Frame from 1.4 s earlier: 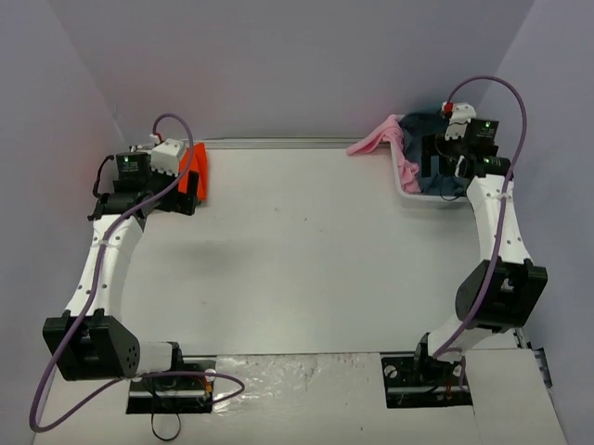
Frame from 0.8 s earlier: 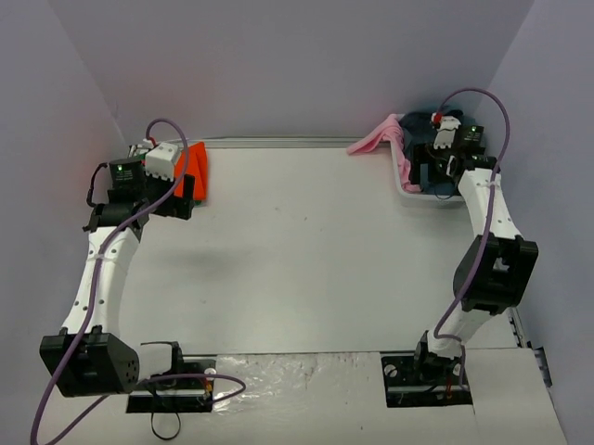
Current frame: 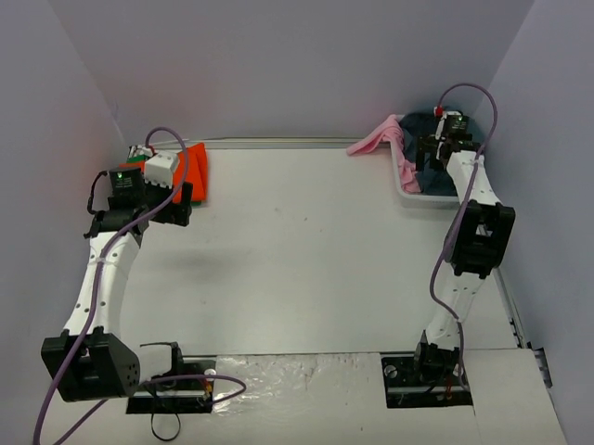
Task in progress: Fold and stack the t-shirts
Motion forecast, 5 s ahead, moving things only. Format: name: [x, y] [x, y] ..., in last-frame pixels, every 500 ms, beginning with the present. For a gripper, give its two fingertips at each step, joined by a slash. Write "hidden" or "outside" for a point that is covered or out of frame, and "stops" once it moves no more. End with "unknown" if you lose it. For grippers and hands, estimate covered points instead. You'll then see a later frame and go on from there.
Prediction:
dark teal t-shirt: [438, 151] [439, 151] [439, 151] [440, 151] [438, 152] [430, 155] [401, 168] [366, 202] [348, 231] stops
right gripper: [420, 170]/[436, 170] [424, 171]/[436, 171] [429, 172]/[436, 172] [435, 169]/[439, 170] [448, 149]/[452, 150] [446, 118]/[450, 118] [391, 125]/[395, 127] [354, 160]/[365, 157] [361, 187]/[383, 178] [392, 196]/[409, 190] [400, 199]/[414, 194]

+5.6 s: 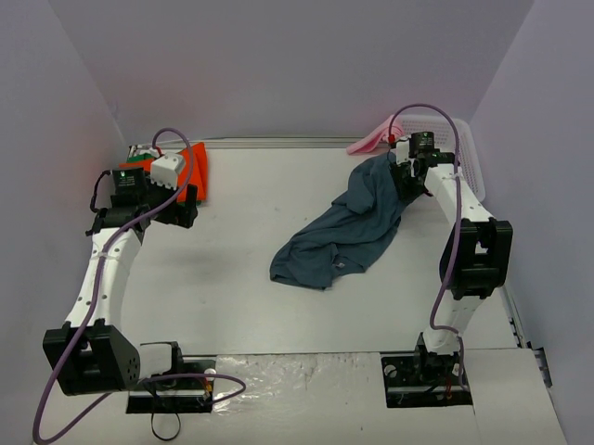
dark teal t-shirt: [348, 231] [348, 231] [346, 231] [343, 233] [334, 243] [321, 248] [311, 240] stops
left gripper: [193, 185]/[167, 184] [192, 184]/[166, 183] [192, 184]/[166, 183] [192, 184]/[166, 183] [191, 180]/[165, 178] [192, 181]/[166, 179] [194, 181]/[169, 179] [215, 170]/[191, 165] [244, 156]/[224, 155] [267, 182]/[252, 179] [278, 191]/[264, 188]
right gripper: [402, 200]/[413, 196] [404, 201]/[411, 198] [404, 203]/[408, 201] [386, 196]/[390, 195] [333, 203]/[336, 201] [300, 190]/[304, 188] [272, 250]/[281, 233] [345, 241]/[356, 226] [374, 259]/[385, 245] stops

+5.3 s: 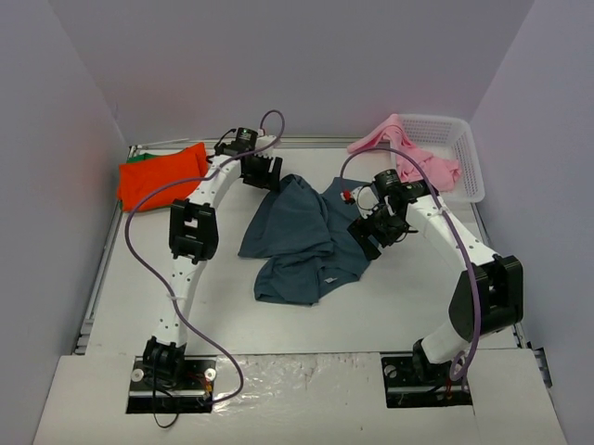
dark teal t-shirt: [311, 240] [311, 240] [311, 240] [309, 241] [309, 242] [311, 231] [310, 221] [304, 224] [298, 227] stops
left gripper: [278, 191]/[265, 188] [282, 190]/[272, 190] [276, 193]/[273, 193] [268, 198]/[265, 197] [263, 198]/[261, 197] [245, 187]/[242, 186] [227, 187]/[223, 185] [222, 205]/[213, 201] [217, 222]/[205, 216] [231, 220]/[220, 215] [232, 221]/[224, 217]
right gripper: [376, 258]/[388, 244] [374, 260]/[385, 246] [369, 267]/[380, 253] [354, 282]/[365, 269] [360, 276]/[367, 269] [376, 234]/[379, 232] [384, 207]/[390, 204] [385, 218]/[394, 214] [385, 229]/[397, 224] [384, 235]/[394, 230] [382, 238]/[391, 234]

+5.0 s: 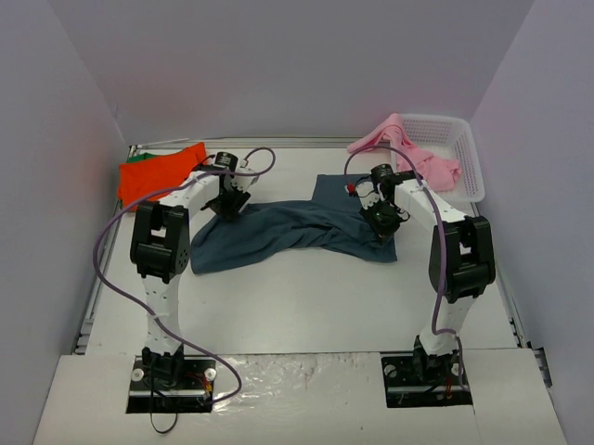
dark teal t-shirt: [298, 227] [294, 224] [290, 209] [293, 203] [294, 207] [290, 204] [290, 218] [290, 231] stops
left gripper: [232, 221]/[224, 217] [216, 200]/[211, 197] [185, 172]/[182, 171] [151, 179]/[147, 179] [153, 179]/[149, 179] [172, 156]/[168, 156] [177, 193]/[174, 192] [183, 229]/[179, 228] [185, 240]/[181, 239] stops
right gripper: [382, 238]/[391, 234] [386, 219]/[392, 216] [395, 190]/[399, 188] [422, 166]/[425, 165] [429, 145]/[433, 145] [418, 124]/[422, 124] [417, 174]/[429, 171] [417, 223]/[435, 219] [383, 241]/[400, 235] [354, 252]/[368, 243] [348, 258]/[360, 248]

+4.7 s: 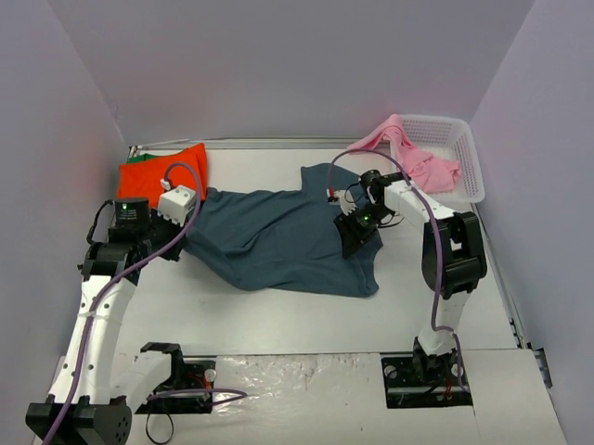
dark teal t-shirt: [291, 235] [291, 235] [291, 235] [292, 232] [290, 234] [288, 236] [288, 236] [288, 236] [293, 208] [300, 225] [299, 235]
left gripper: [184, 240]/[180, 239] [182, 240]/[178, 239] [182, 240]/[178, 239] [180, 205]/[176, 204] [180, 205]/[176, 205] [181, 212]/[178, 212] [182, 215]/[179, 215] [183, 215]/[179, 215] [180, 192]/[176, 192] [168, 225]/[164, 224] [171, 211]/[168, 210]
right gripper: [347, 257]/[360, 247] [348, 259]/[360, 248] [353, 256]/[357, 252] [376, 209]/[384, 207] [364, 237]/[378, 230] [354, 259]/[369, 249] [350, 262]/[361, 254] [349, 261]/[352, 258] [388, 173]/[391, 172] [415, 186]/[419, 187] [417, 164]/[421, 165]

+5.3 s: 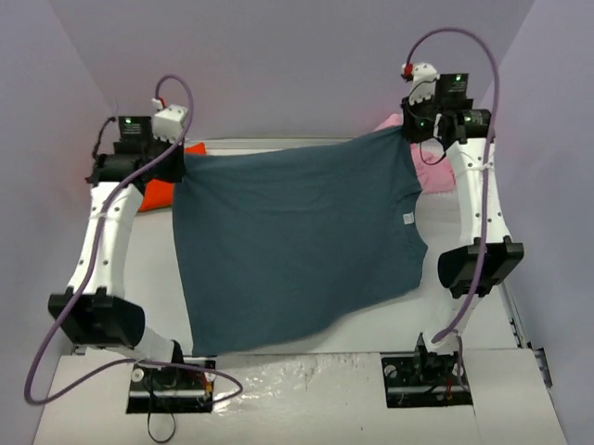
dark teal t-shirt: [293, 235] [302, 214] [308, 201] [305, 236] [305, 249] [293, 257] stops
left gripper: [183, 173]/[179, 173] [177, 191]/[173, 191] [168, 209]/[165, 209] [170, 206]/[166, 205] [197, 191]/[188, 188] [211, 197]/[190, 192] [201, 196]/[175, 190] [205, 209]/[180, 202] [203, 213]/[178, 206] [200, 219]/[174, 212] [197, 218]/[171, 212]
right gripper: [403, 132]/[407, 132] [419, 147]/[423, 148] [438, 163]/[441, 164] [444, 148]/[448, 149] [421, 138]/[430, 137] [389, 176]/[406, 172] [376, 200]/[388, 197] [355, 206]/[367, 203] [344, 192]/[355, 188] [361, 180]/[371, 177] [387, 181]/[397, 178]

